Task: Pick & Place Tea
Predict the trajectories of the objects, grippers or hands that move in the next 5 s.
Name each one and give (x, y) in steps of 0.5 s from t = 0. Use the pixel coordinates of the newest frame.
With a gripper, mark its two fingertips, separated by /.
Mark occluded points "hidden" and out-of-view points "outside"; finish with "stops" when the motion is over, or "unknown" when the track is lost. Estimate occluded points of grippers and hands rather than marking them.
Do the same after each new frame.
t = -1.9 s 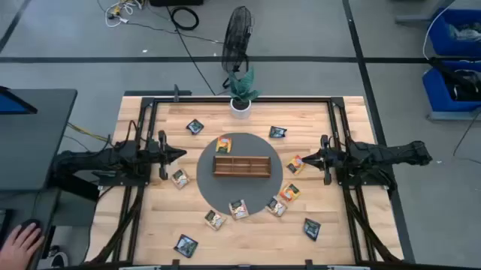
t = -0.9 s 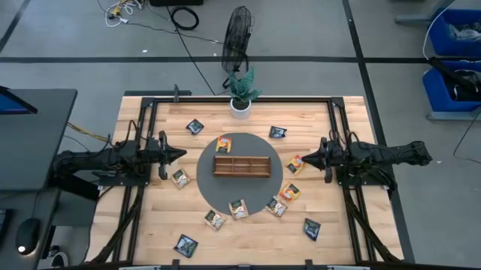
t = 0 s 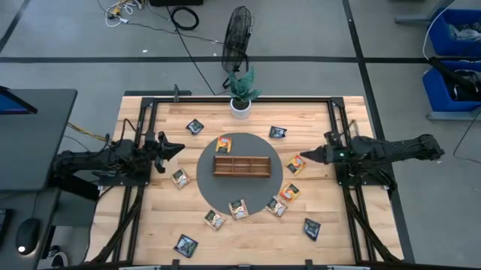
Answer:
yellow-orange tea packet: (296, 164) (296, 164) (296, 164) (296, 164) (296, 164) (290, 164) (289, 165) (273, 166) (264, 161) (258, 157) (258, 159)
robot's left gripper: (185, 146)/(185, 146) (184, 145)/(184, 145) (184, 144)/(184, 144) (184, 144)/(184, 144) (184, 144)/(184, 144) (181, 138)/(181, 138) (189, 141)/(187, 142) (201, 141)/(201, 142) (228, 142)/(229, 144) (252, 149)/(253, 152) (252, 152)/(253, 155)
robot's right gripper: (300, 155)/(299, 155) (300, 168)/(308, 171) (300, 162)/(307, 168) (301, 161)/(306, 165) (303, 163)/(304, 163) (297, 162)/(297, 162) (294, 159)/(294, 159) (278, 159)/(279, 159) (264, 152)/(264, 152) (262, 146)/(262, 146) (266, 153)/(266, 153)

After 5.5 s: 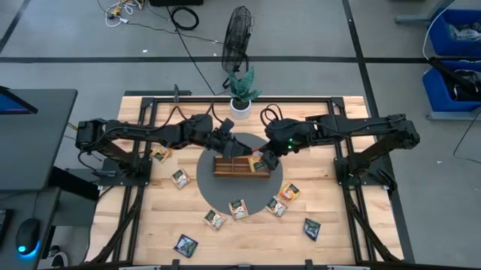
yellow-orange tea packet: (258, 162) (256, 161) (256, 151) (246, 121) (240, 102) (239, 104) (240, 108) (252, 119) (260, 131) (262, 143) (258, 149)
robot's left gripper: (251, 150)/(252, 152) (250, 154)/(251, 155) (249, 145)/(249, 145) (234, 105)/(234, 106) (228, 104)/(228, 104) (228, 105)/(228, 105) (229, 105)/(229, 105) (233, 112)/(232, 119) (222, 121)/(222, 129) (212, 124)/(212, 131) (211, 125)/(212, 133)
robot's right gripper: (260, 151)/(260, 151) (259, 150)/(259, 150) (261, 141)/(263, 138) (263, 117)/(267, 110) (253, 113)/(257, 105) (244, 113)/(247, 106) (246, 110)/(246, 110) (261, 116)/(261, 116) (267, 132)/(267, 132) (269, 143)/(269, 143) (263, 149)/(263, 149)

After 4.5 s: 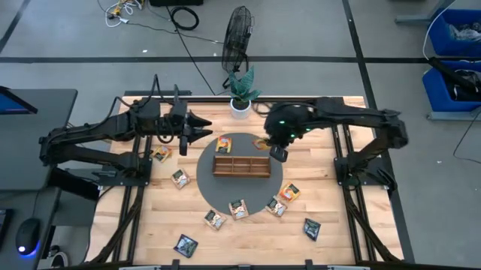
yellow-orange tea packet: (262, 143) (258, 149) (259, 153) (260, 157) (263, 159) (265, 160) (265, 161) stops
robot's right gripper: (269, 143)/(269, 143) (263, 149)/(263, 149) (263, 155)/(263, 155) (265, 158)/(265, 158) (265, 160)/(265, 160) (268, 161)/(268, 160) (268, 161)/(268, 159) (257, 154)/(259, 146) (255, 136)/(257, 131) (273, 146)/(277, 144) (284, 141)/(289, 144)

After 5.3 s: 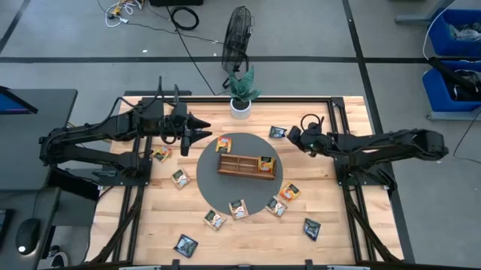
dark blue tea packet: (277, 132) (277, 131) (276, 130) (275, 130) (271, 129) (266, 129) (265, 129) (264, 128) (253, 126) (245, 115) (241, 96)
robot's left gripper: (210, 125)/(212, 133) (210, 125)/(212, 132) (210, 125)/(212, 133) (210, 125)/(211, 132) (210, 124)/(211, 131) (210, 124)/(211, 131) (210, 122)/(212, 129) (211, 122)/(213, 128) (212, 121)/(214, 127) (212, 121)/(214, 126) (219, 107)/(221, 113)
robot's right gripper: (287, 136)/(292, 140) (282, 133)/(287, 138) (280, 130)/(285, 135) (279, 129)/(283, 134) (274, 129)/(276, 131) (270, 127)/(270, 127) (272, 127)/(272, 127) (270, 127)/(270, 127) (260, 126)/(260, 126) (252, 112)/(252, 112) (243, 98)/(243, 98)

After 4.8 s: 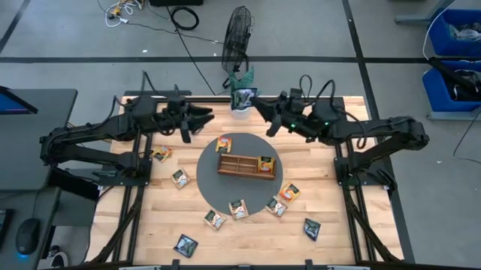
dark blue tea packet: (243, 98) (237, 93) (237, 92) (237, 92) (238, 92) (237, 94) (236, 96) (236, 95) (235, 97) (232, 102) (228, 112)
robot's left gripper: (213, 110)/(215, 115) (226, 106)/(228, 111) (229, 100)/(231, 106) (231, 98)/(232, 101) (231, 100)/(231, 100) (230, 104)/(230, 104) (227, 108)/(227, 108) (224, 101)/(224, 106) (225, 98)/(226, 104) (226, 102)/(226, 102) (220, 113)/(220, 113)
robot's right gripper: (250, 98)/(250, 98) (244, 94)/(244, 94) (245, 93)/(245, 93) (244, 95)/(244, 95) (243, 96)/(243, 96) (240, 102)/(241, 100) (238, 106)/(238, 106) (240, 104)/(240, 104) (237, 107)/(237, 107) (235, 110)/(235, 110) (249, 127)/(251, 119)

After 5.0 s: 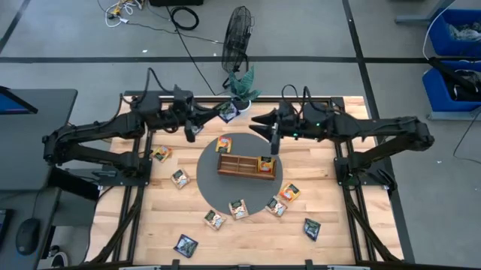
dark blue tea packet: (228, 112) (227, 125) (234, 141) (234, 142) (234, 143) (234, 144) (240, 145) (245, 146) (250, 154) (247, 158) (246, 160)
robot's left gripper: (220, 113)/(220, 113) (221, 126)/(221, 126) (228, 140)/(228, 140) (229, 142)/(229, 142) (229, 142)/(229, 142) (229, 141)/(229, 142) (222, 127)/(223, 132) (206, 110)/(208, 116) (194, 102)/(196, 108) stops
robot's right gripper: (249, 127)/(251, 119) (253, 126)/(254, 117) (242, 133)/(242, 124) (236, 143)/(237, 134) (236, 141)/(237, 137) (238, 141)/(238, 141) (242, 138)/(242, 138) (248, 141)/(248, 141) (253, 152)/(253, 152) (250, 156)/(250, 156) (248, 159)/(248, 159)

